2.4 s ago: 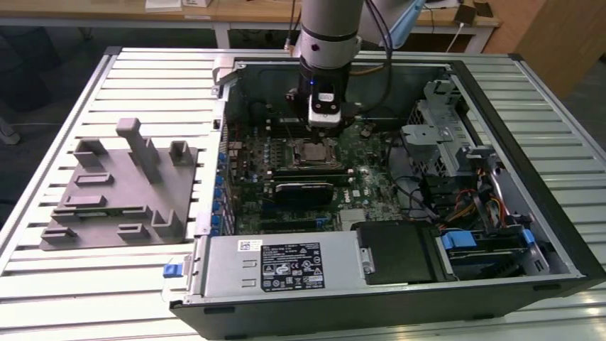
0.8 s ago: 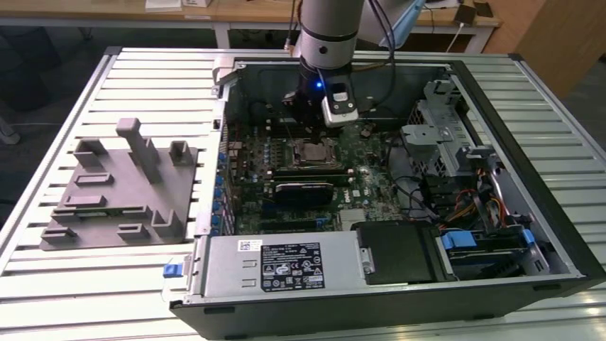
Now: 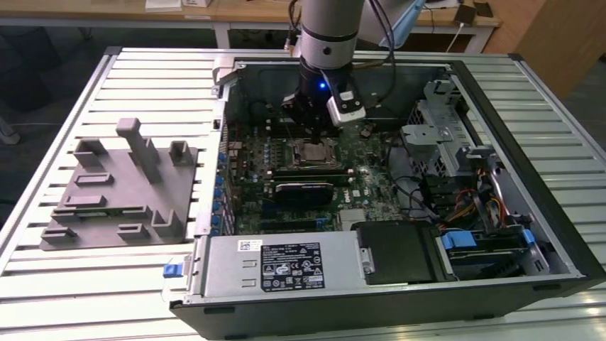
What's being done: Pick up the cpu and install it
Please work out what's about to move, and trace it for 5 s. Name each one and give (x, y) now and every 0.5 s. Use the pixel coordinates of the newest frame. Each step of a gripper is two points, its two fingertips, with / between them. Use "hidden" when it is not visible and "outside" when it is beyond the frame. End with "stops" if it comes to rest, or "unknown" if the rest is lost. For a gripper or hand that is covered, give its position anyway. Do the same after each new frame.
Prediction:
gripper: (316, 145)/(315, 145) (316, 146)/(316, 146) (316, 147)/(316, 147) (314, 148)/(314, 148) (312, 149)/(312, 149) (310, 150)/(309, 150) (308, 151)/(307, 151) (306, 152)/(306, 152) stops

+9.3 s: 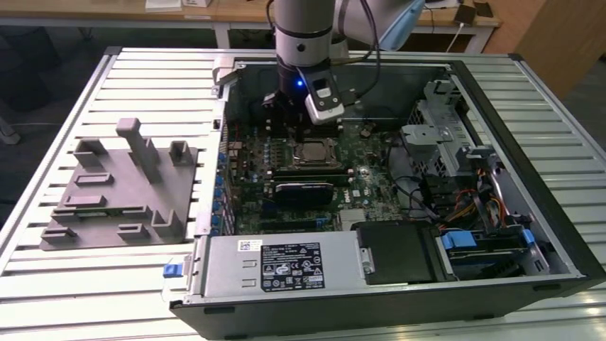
gripper: (301, 144)/(300, 144) (301, 140)/(301, 140) (301, 140)/(301, 140) (305, 140)/(305, 140) (313, 139)/(313, 139) (319, 139)/(318, 139) stops

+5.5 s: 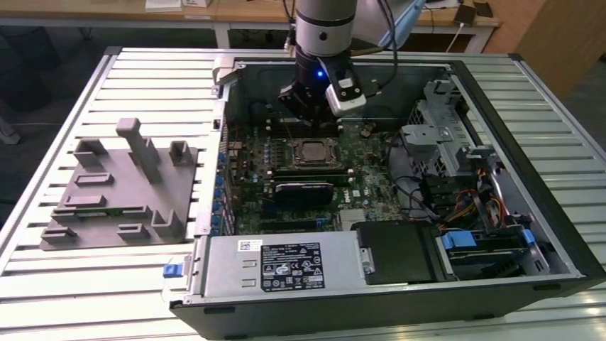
gripper: (315, 138)/(315, 138) (309, 138)/(308, 138) (301, 138)/(300, 138) (292, 139)/(291, 139) (285, 139)/(284, 139) (282, 139)/(281, 139) (280, 137)/(280, 137) (280, 133)/(280, 133) stops

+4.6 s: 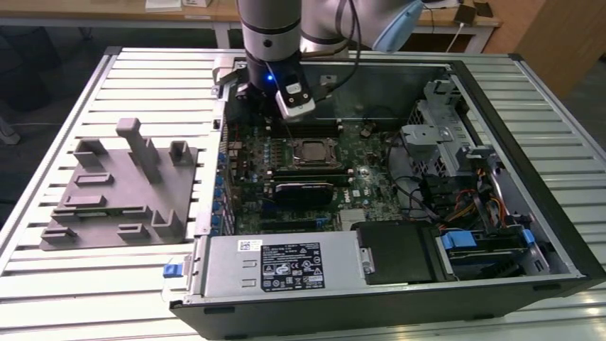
thin metal socket lever: (287, 128) (287, 128) (287, 128) (287, 127) (289, 126) (297, 128) (310, 132) stops
gripper: (278, 133)/(278, 133) (278, 129)/(277, 128) (277, 126)/(277, 126) (277, 124)/(277, 124) (281, 124)/(281, 124) (290, 124)/(289, 124) (296, 124)/(296, 124) (297, 124)/(296, 124) (300, 125)/(300, 125) (304, 126)/(303, 126) (305, 128)/(305, 128)

